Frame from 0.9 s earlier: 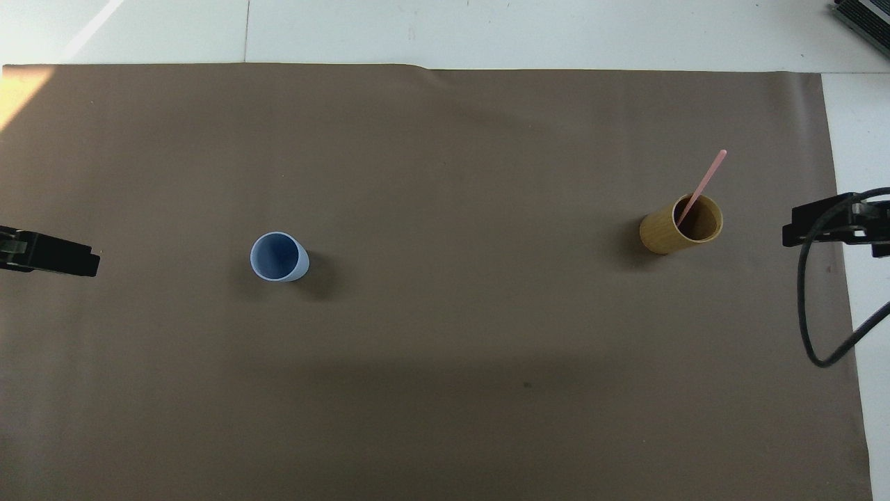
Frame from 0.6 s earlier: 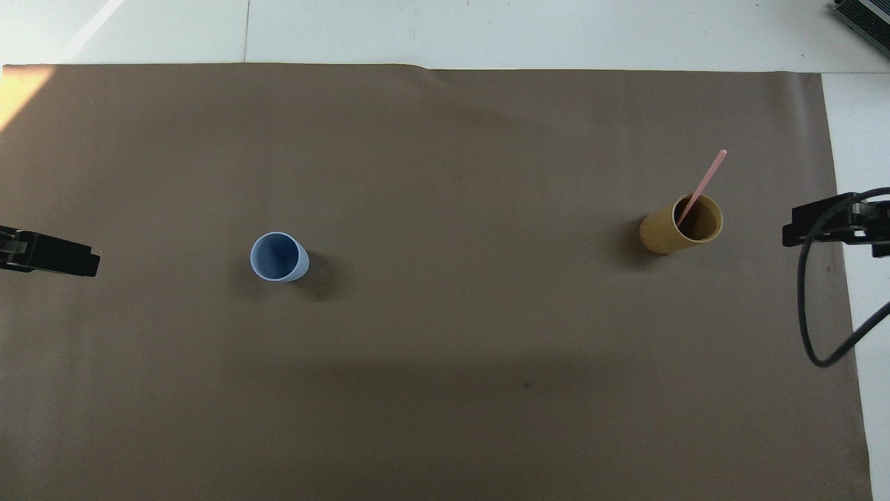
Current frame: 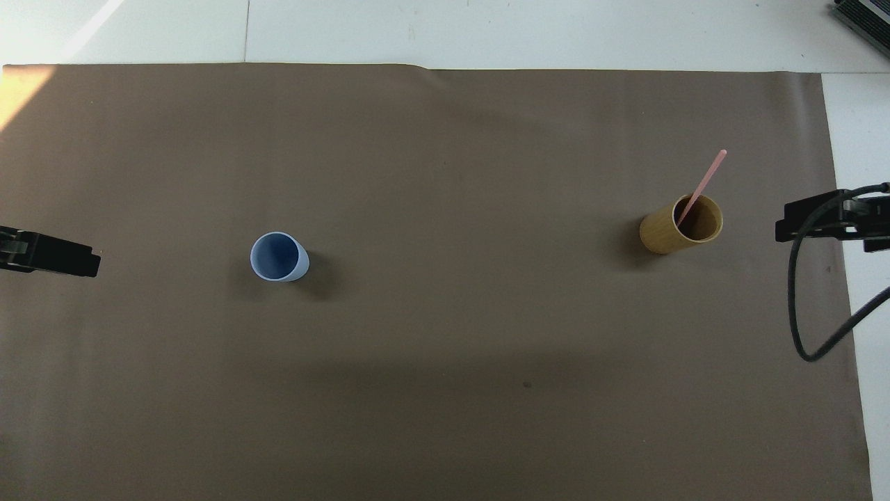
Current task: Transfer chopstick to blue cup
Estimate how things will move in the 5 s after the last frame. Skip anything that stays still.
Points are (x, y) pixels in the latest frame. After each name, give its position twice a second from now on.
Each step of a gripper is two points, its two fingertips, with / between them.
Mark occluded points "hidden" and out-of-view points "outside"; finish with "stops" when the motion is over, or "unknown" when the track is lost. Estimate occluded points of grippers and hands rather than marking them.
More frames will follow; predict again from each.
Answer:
blue cup: (280, 257) (280, 257) (280, 257) (280, 257) (280, 257) (277, 243) (359, 246) (462, 273) (469, 275) stops
pink chopstick: (698, 192) (698, 192) (698, 192) (698, 192) (698, 192) (698, 192) (698, 192) (702, 192) (738, 199) (681, 189) (605, 201)
robot's left gripper: (89, 264)/(6, 254) (122, 255)/(41, 250) (227, 225)/(167, 236) (273, 252)/(221, 264) (272, 255)/(245, 261) (258, 244)/(255, 244) (348, 244)/(346, 244) (444, 267)/(441, 267) (448, 269)/(446, 269) (453, 264)/(436, 262) (396, 220)/(334, 221)
robot's right gripper: (864, 239)/(780, 230) (864, 238)/(780, 229) (864, 226)/(781, 216) (859, 203)/(778, 192) (799, 152)/(731, 142) (744, 151)/(687, 142) (733, 160)/(700, 158) (724, 159)/(718, 159) (771, 150)/(765, 150) (752, 126)/(745, 126) (634, 165)/(627, 166)

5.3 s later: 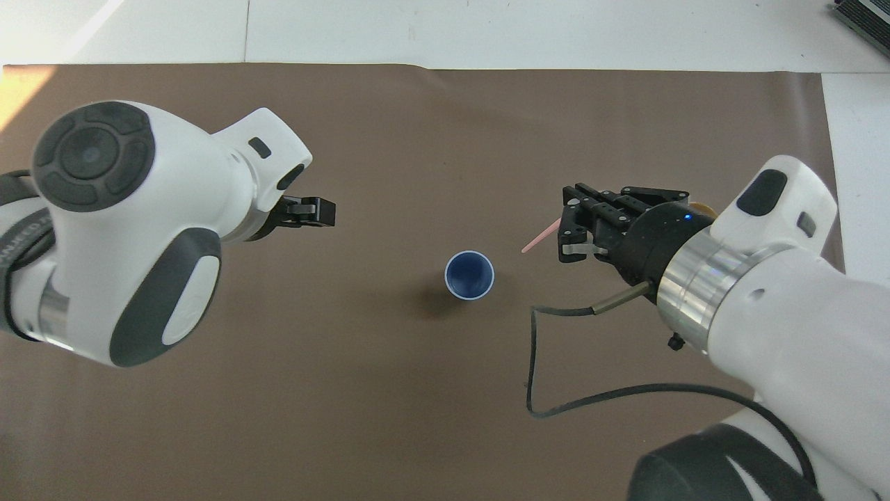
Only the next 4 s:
pink chopstick: (555, 227) (496, 249) (479, 270) hidden (480, 273) (492, 288) stops
robot's left gripper: (320, 216)/(254, 216) (177, 227)/(106, 220) (100, 269)/(19, 258) (89, 285)/(11, 271) (79, 288)/outside (79, 289)/outside (83, 289)/(0, 279) (78, 289)/outside (68, 288)/outside
robot's right gripper: (578, 192)/(571, 194) (508, 222)/(501, 225) (479, 240)/(474, 243) (478, 240)/(463, 248) (510, 214)/(451, 239) (674, 181)/(604, 187) (816, 214)/(740, 204) (834, 227)/(756, 214) (845, 227)/(768, 213)

